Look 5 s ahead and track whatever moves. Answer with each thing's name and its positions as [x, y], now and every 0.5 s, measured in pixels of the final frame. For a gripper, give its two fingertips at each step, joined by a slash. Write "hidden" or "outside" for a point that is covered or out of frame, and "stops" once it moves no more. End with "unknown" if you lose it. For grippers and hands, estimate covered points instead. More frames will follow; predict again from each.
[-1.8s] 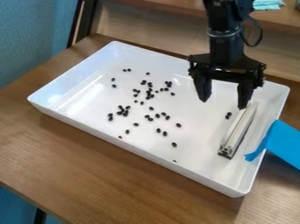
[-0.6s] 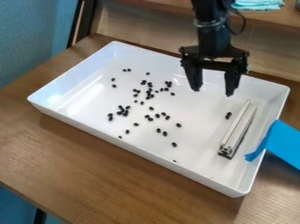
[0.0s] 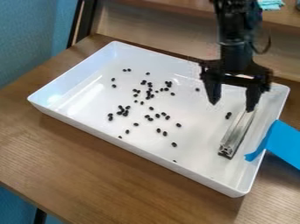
silver aluminum bar: [239, 129] [239, 129] [229, 125] [206, 115] [183, 106] [152, 98] [123, 91] [125, 89] [148, 91] [172, 92] [199, 110]
black beans: [147, 105] [147, 105] [146, 105] [145, 104] [144, 104] [135, 101] [120, 98] [110, 96] [107, 96] [104, 96] [103, 96]
black robot gripper: [214, 104]/[249, 112] [220, 124]/[251, 133] [215, 132]/[240, 142] [192, 123]/[212, 131] [169, 114]/[184, 119] [138, 105]/[153, 112] [109, 97]/[124, 103] [110, 95]/[126, 102] [133, 98]/[151, 104] [157, 101]/[175, 107] [185, 120]/[205, 126]

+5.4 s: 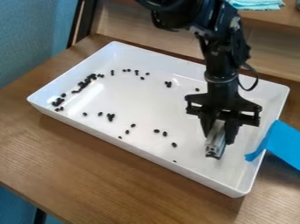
silver aluminum bar: [222, 128] [209, 142] [193, 136] [165, 127] [140, 118] [115, 108] [90, 99] [102, 94] [140, 91] [173, 91] [192, 101]
black beans: [103, 96] [103, 96] [103, 96] [101, 95] [98, 94] [94, 93] [89, 91] [85, 93] [82, 97] [80, 100] [80, 100]
white plastic tray: [165, 114] [165, 114] [165, 114] [165, 114] [165, 114] [164, 115] [164, 115] [162, 117] [160, 119] [157, 121] [157, 121]
black robot gripper: [208, 138]/[229, 144] [193, 151]/[213, 159] [178, 144]/[197, 152] [149, 136]/[168, 144] [123, 127]/[141, 135] [98, 117]/[116, 126] [75, 108]/[90, 116] [87, 102]/[103, 110] [124, 100]/[142, 107] [158, 100]/[176, 106] [178, 110]/[196, 116]

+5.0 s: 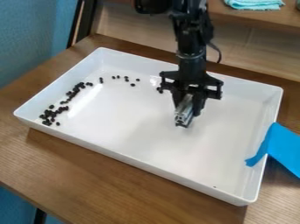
silver aluminum bar: [192, 101] [188, 104] [170, 99] [152, 94] [134, 90] [109, 89] [80, 89] [88, 76] [98, 73] [102, 74] [100, 66]
black beans: [80, 100] [80, 100] [79, 99] [78, 99] [75, 99] [71, 99] stops
black robot gripper: [178, 110]/[196, 116] [174, 113]/[191, 119] [156, 107]/[173, 113] [139, 102]/[156, 107] [121, 98]/[138, 103] [96, 97]/[112, 101] [65, 97]/[83, 101] [73, 80]/[92, 85] [84, 79]/[101, 84] [88, 81]/[105, 85] [85, 72]/[103, 77]

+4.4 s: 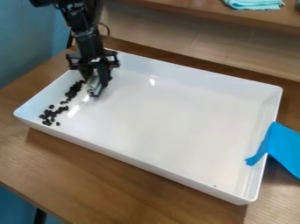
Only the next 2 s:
silver aluminum bar: [103, 75] [100, 68] [98, 60] [149, 84] [199, 108]
black robot gripper: [89, 82]/[105, 87] [86, 74]/[104, 79] [82, 65]/[102, 71] [135, 92]/[155, 96] [188, 119]/[208, 122]

